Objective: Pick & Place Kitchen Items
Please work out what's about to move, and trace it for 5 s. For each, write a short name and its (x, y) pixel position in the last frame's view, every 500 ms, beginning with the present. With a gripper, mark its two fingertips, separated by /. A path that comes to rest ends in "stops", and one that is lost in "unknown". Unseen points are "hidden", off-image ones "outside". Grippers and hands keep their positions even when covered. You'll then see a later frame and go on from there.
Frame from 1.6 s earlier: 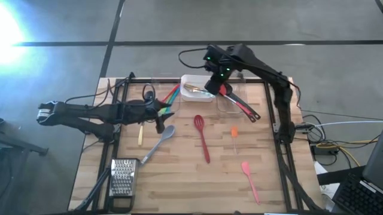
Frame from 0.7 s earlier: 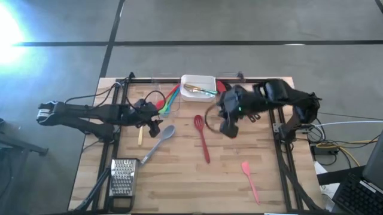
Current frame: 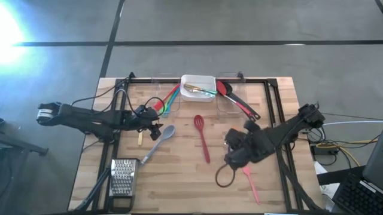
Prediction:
pink silicone spatula: (250, 181) hidden hidden hidden hidden hidden hidden (252, 176) (253, 176) (254, 175) (254, 171)
robot's left gripper: (159, 118)/(163, 124) (166, 112)/(169, 119) (170, 105)/(173, 113) stops
robot's right gripper: (234, 141)/(235, 140) (239, 162)/(240, 160) (242, 183)/(246, 179) (246, 183)/(252, 179) (248, 177)/(252, 174) (251, 170)/(251, 170) (250, 167)/(250, 167) (247, 164)/(247, 164) (244, 164)/(248, 158) (243, 165)/(248, 156) (245, 162)/(247, 158)

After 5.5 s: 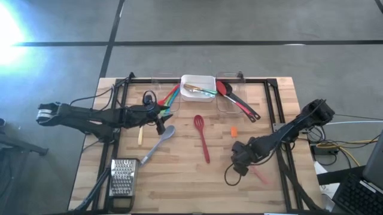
pink silicone spatula: (253, 169) (236, 155) (220, 142) (209, 136) (208, 136) (205, 138) (205, 138) (205, 137) (203, 136) (206, 137) (208, 136)
robot's left gripper: (170, 107)/(173, 114) (176, 115)/(178, 123) (193, 125)/(193, 133) (204, 134)/(201, 139) (209, 126)/(208, 127) (209, 127)/(209, 127) (210, 130)/(209, 130) (210, 130)/(210, 130) (210, 130)/(210, 130) (208, 128)/(208, 129) (211, 125)/(211, 127)
robot's right gripper: (243, 160)/(244, 158) (233, 147)/(234, 144) (214, 130)/(215, 127) (207, 139)/(207, 135) (204, 147)/(203, 145) (198, 149)/(196, 148) (196, 149)/(195, 148) (194, 147)/(193, 146) (194, 146)/(193, 144) (197, 146)/(196, 144) (198, 146)/(197, 144)

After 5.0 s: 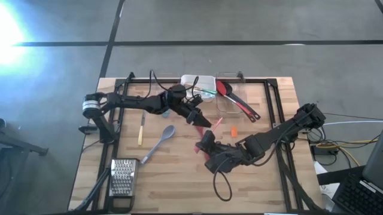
pink silicone spatula: (208, 136) (206, 137) (208, 134) (206, 133) (201, 128) (183, 94) (170, 81) (166, 87) (164, 92) (165, 94) (166, 99)
robot's left gripper: (211, 125)/(211, 127) (213, 135)/(214, 136) (219, 137)/(219, 138) (217, 138)/(217, 138) (213, 133)/(213, 133) (195, 99)/(195, 99) (177, 80)/(177, 80) (174, 86)/(174, 86) (170, 94)/(170, 94) (170, 94)/(170, 94) (167, 95)/(169, 97)
robot's right gripper: (198, 146)/(197, 144) (197, 146)/(196, 145) (198, 147)/(197, 145) (197, 147)/(197, 146) (216, 151)/(216, 150) (233, 146)/(233, 146) (238, 139)/(238, 139) (241, 133)/(241, 133) stops

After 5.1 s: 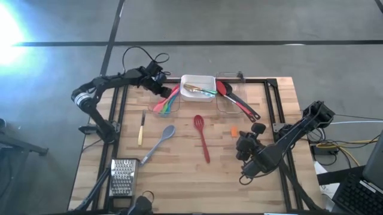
red slotted spoon: (202, 137) (202, 137) (202, 137) (202, 137) (202, 137) (202, 137) (202, 137) (205, 136) (218, 122) (237, 99) (239, 93)
robot's left gripper: (166, 95)/(169, 96) (157, 87)/(162, 91) (145, 90)/(150, 94) (146, 85)/(152, 90) (149, 87)/(154, 92) (153, 90)/(159, 94) (157, 93)/(161, 98) stops
robot's right gripper: (240, 131)/(241, 131) (237, 130)/(237, 130) (226, 130)/(226, 130) (210, 133)/(214, 129) (205, 132)/(209, 128) (203, 134)/(206, 132) (199, 135)/(203, 133) (203, 135)/(205, 134) (207, 129)/(208, 128) (232, 96)/(233, 95) (241, 93)/(243, 92)

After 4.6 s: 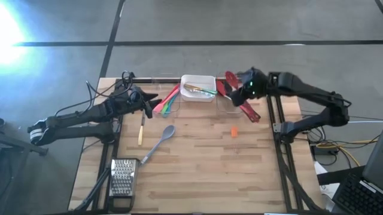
red slotted spoon: (241, 94) (239, 93) (236, 92) (235, 92) (234, 94) stops
robot's left gripper: (158, 95)/(162, 99) (158, 95)/(162, 100) (158, 95)/(162, 100) (158, 95)/(162, 100) (158, 95)/(162, 100) (158, 95)/(162, 100) (158, 97)/(162, 101) (149, 110)/(153, 114) (136, 121)/(142, 124) (137, 131)/(143, 134) (138, 134)/(144, 137)
robot's right gripper: (237, 93)/(238, 93) (241, 93)/(242, 92) (239, 93)/(240, 93) (235, 94)/(236, 94) (232, 93)/(234, 92) (228, 91)/(233, 88) (226, 88)/(229, 84) (233, 96)/(237, 92) (238, 101)/(241, 97) stops

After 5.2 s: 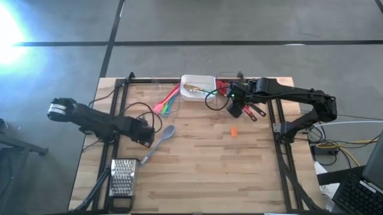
knife with cream handle: hidden hidden hidden hidden hidden (155, 102) (178, 102) (193, 105) (208, 108) (210, 102) (209, 97)
robot's left gripper: (138, 136)/(143, 139) (139, 138)/(142, 139) (137, 134)/(140, 136) (139, 129)/(142, 130) (134, 120)/(137, 121) (148, 108)/(150, 110) (168, 116)/(168, 120) (187, 113)/(187, 117) (200, 115)/(200, 119) (201, 115)/(201, 119) (181, 102)/(186, 115)
robot's right gripper: (237, 101)/(241, 97) (237, 101)/(240, 97) (237, 102)/(241, 98) (237, 102)/(241, 99) (236, 102)/(239, 98) (213, 112)/(215, 108) (199, 114)/(200, 109) (197, 117)/(198, 111) (197, 117)/(198, 112) (198, 116)/(198, 114) (206, 93)/(207, 91)

